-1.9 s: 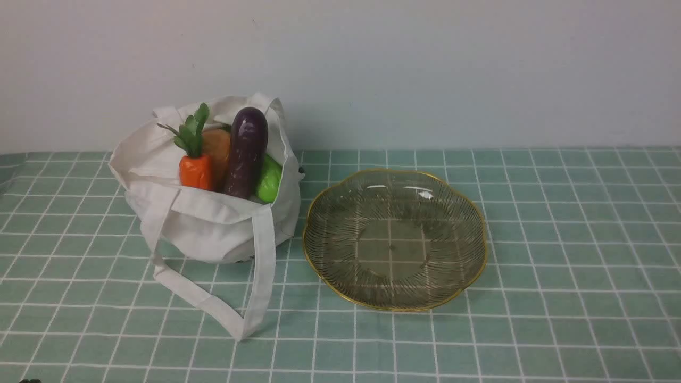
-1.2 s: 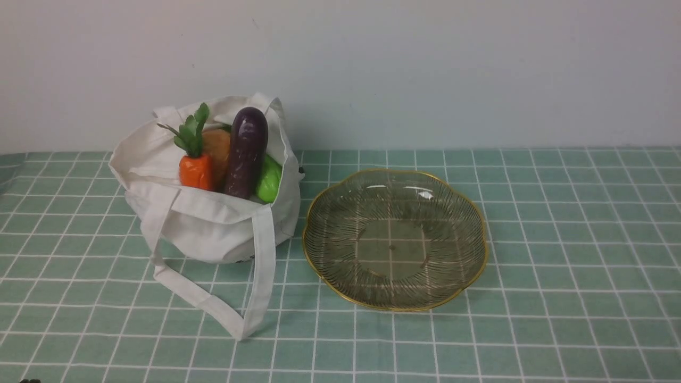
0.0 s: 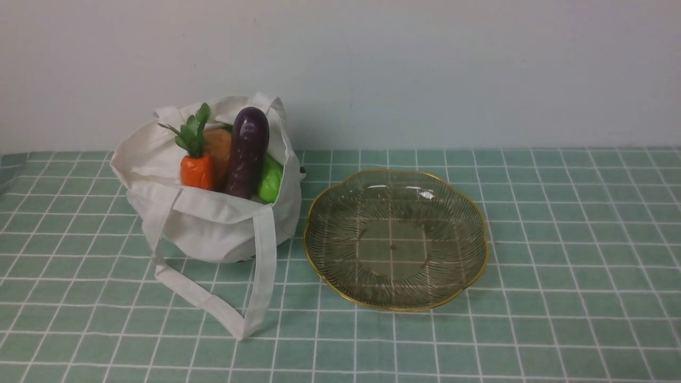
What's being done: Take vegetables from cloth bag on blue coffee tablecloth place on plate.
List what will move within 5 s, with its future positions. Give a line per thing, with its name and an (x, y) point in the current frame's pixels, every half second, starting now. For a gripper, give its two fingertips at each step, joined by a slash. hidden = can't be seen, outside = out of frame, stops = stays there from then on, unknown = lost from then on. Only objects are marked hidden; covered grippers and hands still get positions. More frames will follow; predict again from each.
orange carrot with green leaves: (195, 172) (195, 172) (195, 172) (190, 158) (186, 144) (203, 148) (228, 165) (231, 178) (234, 182) (223, 188) (215, 181)
white cloth bag: (208, 191) (208, 191) (208, 191) (208, 188) (208, 185) (211, 192) (213, 201) (213, 205) stops
purple eggplant: (245, 162) (245, 162) (245, 162) (247, 158) (250, 154) (257, 159) (260, 168) (263, 173) (265, 176) (257, 180) (254, 183)
light green gourd: (263, 177) (263, 177) (263, 177) (266, 174) (269, 172) (275, 179) (278, 188) (282, 195) (284, 196) (281, 194) (279, 193)
brown potato: (216, 155) (216, 155) (216, 155) (217, 155) (218, 154) (223, 163) (221, 175) (223, 180) (225, 183) hidden hidden
robot's left gripper: outside (157, 168)/(157, 168) (198, 148)/(205, 149) (183, 161)/(226, 171) (181, 134)/(204, 139) (179, 125)/(203, 131) (201, 146)/(238, 150) (227, 148)/(264, 161) (236, 167)/(274, 182) (211, 182)/(249, 197) (207, 173)/(229, 181)

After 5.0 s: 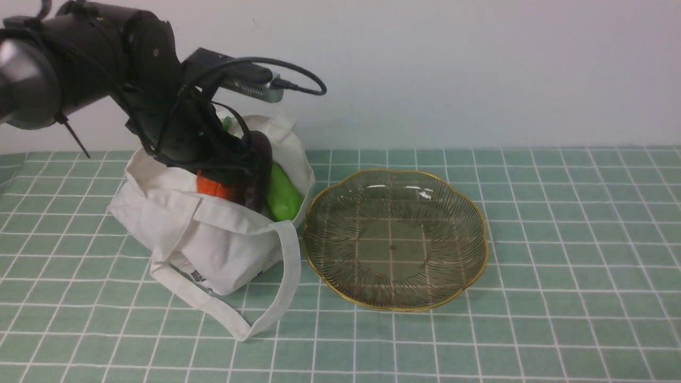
orange carrot with green leaves: (215, 181) (261, 136) (303, 162) (345, 198) (386, 235) stops
purple eggplant: (254, 183) (248, 196) stops
robot's left gripper: (207, 173)/(229, 181) (230, 100)/(255, 109) (377, 127)/(400, 137) (379, 190)/(417, 203) (288, 77)/(290, 77) (77, 137)/(77, 137) outside (34, 315)/(34, 315) outside stops

